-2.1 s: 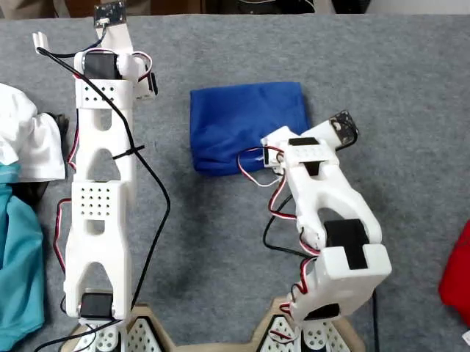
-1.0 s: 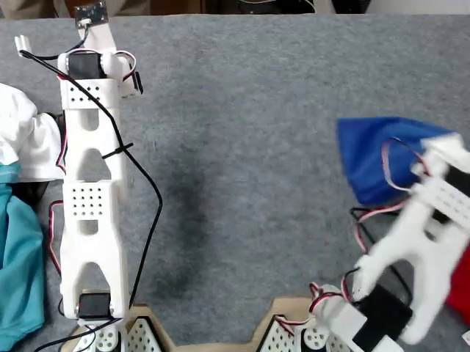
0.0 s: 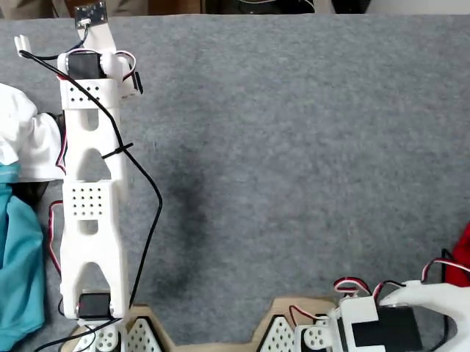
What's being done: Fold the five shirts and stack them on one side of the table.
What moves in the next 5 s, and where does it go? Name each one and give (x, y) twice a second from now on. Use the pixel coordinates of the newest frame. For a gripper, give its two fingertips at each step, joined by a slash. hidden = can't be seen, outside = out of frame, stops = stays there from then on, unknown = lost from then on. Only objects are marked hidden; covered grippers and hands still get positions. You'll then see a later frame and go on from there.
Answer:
teal printed shirt: (16, 260) (16, 260) (16, 260) (16, 260) (16, 260) (19, 255) (26, 242) (33, 229) (34, 216) (34, 210) (34, 210)
left gripper: (120, 89)/(134, 91) (120, 89)/(134, 91) (114, 88)/(128, 89) outside outside outside outside (38, 167)/(48, 165) (87, 166)/(97, 167) (87, 160)/(97, 161) outside
right gripper: outside outside outside outside outside (265, 161)/(278, 159) (270, 164)/(285, 162) (275, 167)/(292, 166) (312, 172)/(330, 173) (330, 176)/(349, 178) (322, 178)/(341, 180)

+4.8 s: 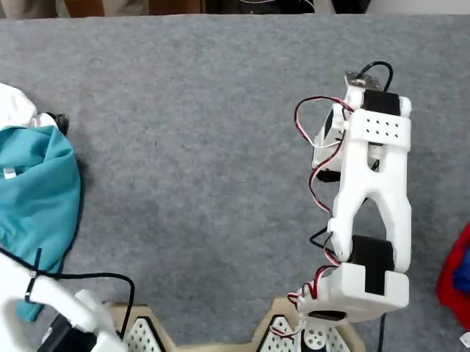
teal printed shirt: (34, 210) (34, 210) (32, 211) (37, 192) (130, 205) (138, 206) (142, 207) (143, 207) (143, 206) (155, 200) (183, 193)
left gripper: outside outside outside (97, 175)/(107, 176) (219, 200)/(225, 205) (74, 186)/(101, 176) outside outside outside outside outside
right gripper: (322, 178)/(341, 180) (322, 178)/(341, 180) (322, 178)/(341, 180) (321, 182)/(341, 183) (332, 183)/(352, 186) (267, 197)/(289, 188) (196, 228)/(219, 210) (157, 236)/(171, 224) (157, 212)/(164, 206) (212, 169)/(220, 165) (270, 139)/(279, 137)

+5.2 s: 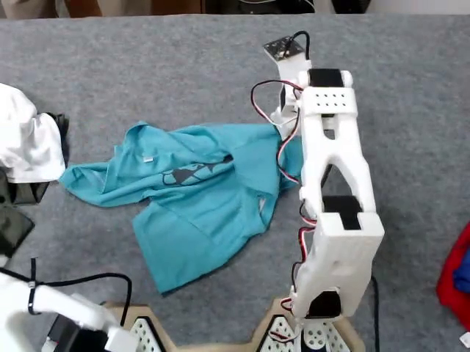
teal printed shirt: (195, 191) (197, 191) (197, 191) (196, 190) (194, 184) (193, 180) stops
left gripper: outside (45, 219)/(90, 214) (86, 187)/(130, 181) (94, 178)/(135, 166) (94, 179)/(133, 170) (90, 161)/(127, 147) (107, 139)/(141, 125) (113, 152)/(140, 146) (119, 154)/(138, 150) (125, 157)/(137, 155) (129, 156)/(136, 156)
right gripper: (286, 132)/(295, 131) (289, 156)/(304, 154) (283, 182)/(302, 180) (273, 176)/(284, 174) (270, 131)/(279, 130) (261, 117)/(270, 115) (274, 107)/(283, 106) stops

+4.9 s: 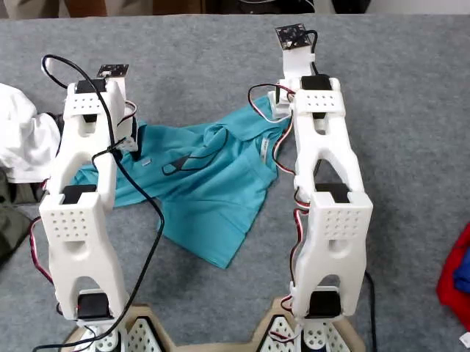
teal printed shirt: (193, 180) (191, 178) (185, 165) (175, 156) (173, 159) (173, 160) (171, 156) (192, 165) (217, 176) (239, 182) (250, 187)
left gripper: (130, 158)/(137, 158) (122, 135)/(128, 134) (107, 80)/(116, 79) (88, 47)/(97, 45) (87, 61)/(96, 59) (88, 65)/(97, 63) (66, 65)/(75, 62) (63, 120)/(72, 117) (60, 170)/(70, 167) (51, 193)/(63, 190) (39, 205)/(50, 201)
right gripper: (278, 107)/(286, 106) (278, 107)/(286, 106) (278, 108)/(289, 107) (271, 108)/(287, 107) (231, 113)/(246, 109) (205, 124)/(215, 121) (208, 97)/(217, 94) (239, 89)/(248, 85) (279, 100)/(291, 96) (325, 128)/(343, 127) (356, 129)/(376, 127)

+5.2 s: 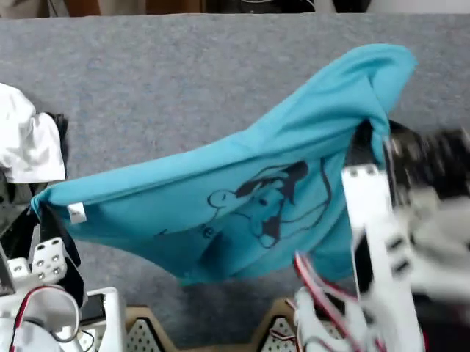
teal printed shirt: (251, 189) (209, 190) (218, 196) (219, 197) (220, 197) (220, 198) (219, 209) (223, 213) stops
left gripper: (32, 207)/(44, 203) (54, 185)/(66, 183) (79, 190)/(88, 188) (88, 197)/(97, 195) (97, 204)/(106, 202) (106, 210)/(115, 209) stops
right gripper: (364, 121)/(385, 120) (275, 127)/(288, 122) (253, 141)/(262, 137) (263, 153)/(274, 150) (273, 164)/(286, 163) (283, 176)/(298, 176) (295, 203)/(311, 204) (303, 199)/(322, 201) (292, 190)/(313, 188) (273, 186)/(294, 182) (268, 189)/(289, 185)

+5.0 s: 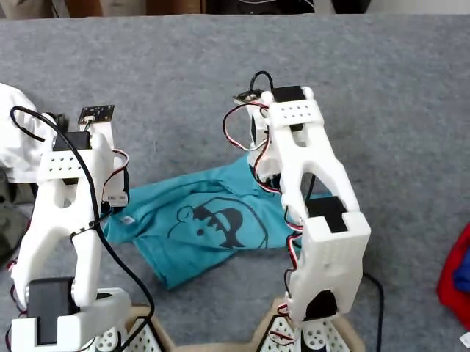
teal printed shirt: (224, 213) (224, 213) (224, 212) (218, 185) (212, 177) (204, 174) (194, 171) (183, 168) (180, 164) (180, 150) (175, 143)
left gripper: (107, 213)/(116, 211) (107, 213)/(116, 211) (107, 213)/(116, 211) (101, 142)/(111, 140) (33, 188)/(36, 188) (6, 200)/(8, 199) (17, 168)/(22, 166) (27, 137)/(36, 133) (54, 106)/(64, 103) (59, 60)/(67, 57) (64, 66)/(73, 63)
right gripper: (268, 189)/(289, 185) (267, 195)/(277, 193) (272, 162)/(281, 160) (298, 90)/(311, 90) (361, 83)/(379, 86) (367, 77)/(385, 79) (330, 59)/(345, 60) (293, 42)/(304, 41) (275, 36)/(285, 34) (275, 22)/(285, 21) (254, 20)/(264, 18)

